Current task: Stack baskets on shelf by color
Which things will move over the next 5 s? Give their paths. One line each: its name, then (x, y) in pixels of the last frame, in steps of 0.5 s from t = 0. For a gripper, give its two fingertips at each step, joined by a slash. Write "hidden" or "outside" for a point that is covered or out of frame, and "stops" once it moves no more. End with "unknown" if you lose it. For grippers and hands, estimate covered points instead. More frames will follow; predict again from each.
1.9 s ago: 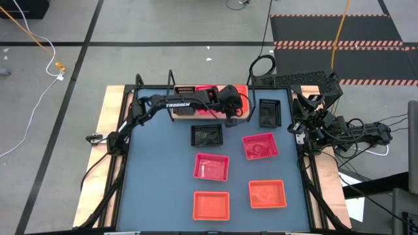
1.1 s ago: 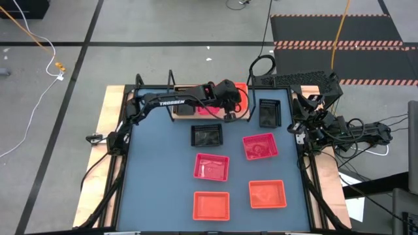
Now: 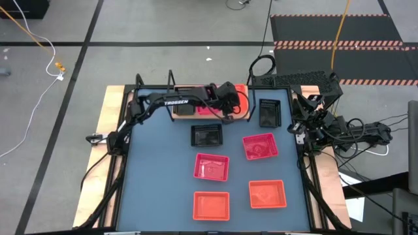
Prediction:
robot's left gripper: (234, 106)/(235, 109) (235, 107)/(235, 110) (236, 117)/(236, 120) (228, 115)/(228, 117) (228, 112)/(228, 115) (220, 113)/(220, 116) (210, 116)/(211, 119) (212, 114)/(213, 117) (218, 110)/(218, 113) (216, 123)/(216, 126) (197, 139)/(196, 142)
robot's right gripper: (296, 98)/(298, 94) (296, 98)/(298, 94) (295, 97)/(298, 93) (295, 97)/(298, 93) (295, 97)/(298, 93) (294, 98)/(297, 94) (294, 98)/(297, 94) (294, 98)/(296, 94) (278, 100)/(281, 96) (269, 103)/(272, 98) (270, 102)/(273, 98)

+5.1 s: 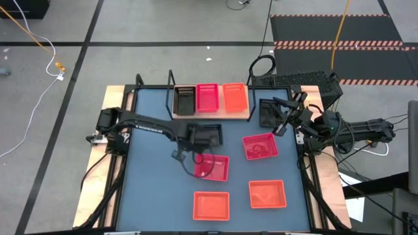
black plastic basket: (207, 135) (207, 135) (207, 134) (213, 133) (219, 132) (221, 132) (222, 132) (212, 121) (198, 105) (183, 89) (183, 95)
robot's left gripper: (191, 141)/(189, 144) (185, 139)/(183, 141) (193, 136)/(190, 138) (199, 138)/(197, 140) (208, 142)/(208, 143) (212, 138)/(209, 142) (210, 135)/(209, 136) (212, 142)/(212, 142) (187, 102)/(187, 102) (179, 98)/(179, 98) (183, 108)/(183, 108)

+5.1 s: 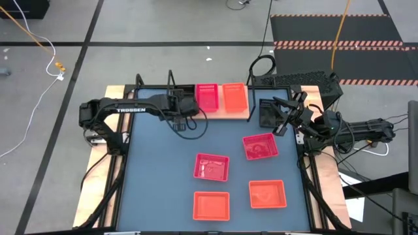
pink plastic basket: (212, 167) (212, 167) (212, 167) (212, 167) (212, 167) (212, 167) (212, 167) (214, 163) (221, 154) (227, 145) (221, 97)
robot's left gripper: (183, 108)/(184, 109) (185, 108)/(186, 112) (184, 101)/(187, 109) (186, 105)/(190, 116) (187, 105)/(191, 116) (192, 110)/(193, 122) (200, 157)/(194, 161) (202, 161)/(195, 163) (205, 160)/(205, 161) (213, 149)/(212, 151) (212, 109)/(212, 110)

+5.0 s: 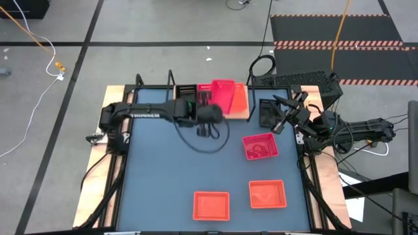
pink plastic basket: (221, 97) (214, 91) (209, 89) (209, 91) (209, 94) stops
orange plastic basket: (212, 206) (212, 206) (212, 206) (212, 206) (212, 206) (212, 206) (212, 206) (212, 206) (215, 192) (223, 143) (231, 75)
robot's left gripper: (212, 109)/(212, 110) (208, 95)/(208, 96) (204, 102)/(205, 104) (208, 105)/(208, 107) (213, 135)/(212, 138) (213, 192)/(211, 194) (203, 201)/(196, 206) (200, 199)/(191, 202) (199, 196)/(199, 196) (213, 143)/(213, 144) (228, 91)/(228, 91)
robot's right gripper: (270, 100)/(273, 96) (270, 100)/(273, 95) (270, 100)/(273, 95) (270, 100)/(273, 95) (270, 100)/(273, 95) (268, 101)/(271, 97) (260, 119)/(261, 114) (262, 125)/(263, 119) (262, 125)/(263, 119) (262, 121)/(264, 115) (263, 116)/(265, 111)

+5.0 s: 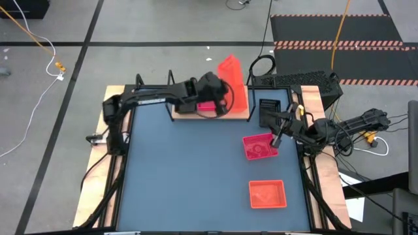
orange plastic basket: (231, 74) (233, 89) (234, 96) stops
robot's left gripper: (227, 92)/(227, 92) (228, 101)/(228, 101) (228, 100)/(230, 106) (229, 104)/(230, 111) (228, 103)/(229, 111) (228, 106)/(228, 113) (236, 105)/(236, 113) (228, 103)/(229, 111) (230, 102)/(231, 109) (231, 107)/(231, 110) (234, 106)/(234, 110)
robot's right gripper: (263, 117)/(265, 112) (267, 108)/(270, 103) stops

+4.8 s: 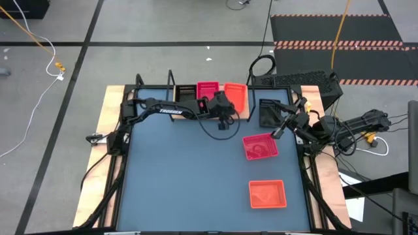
pink plastic basket: (260, 146) (260, 146) (260, 146) (260, 146) (260, 146) (259, 146) (255, 144) (243, 132) (220, 105) (208, 86) (206, 92)
robot's left gripper: (232, 107)/(233, 111) (235, 106)/(235, 108) (234, 102)/(236, 109) (227, 105)/(228, 114) (243, 144)/(240, 149) (249, 148)/(244, 154) (247, 147)/(245, 150) (235, 157)/(235, 157) (218, 115)/(218, 116) (208, 98)/(208, 99) (210, 105)/(210, 107)
robot's right gripper: (269, 106)/(273, 101) (269, 106)/(273, 101) (267, 108)/(271, 103) (257, 110)/(264, 104) (257, 121)/(263, 113) (257, 129)/(262, 120) (256, 131)/(261, 123) stops

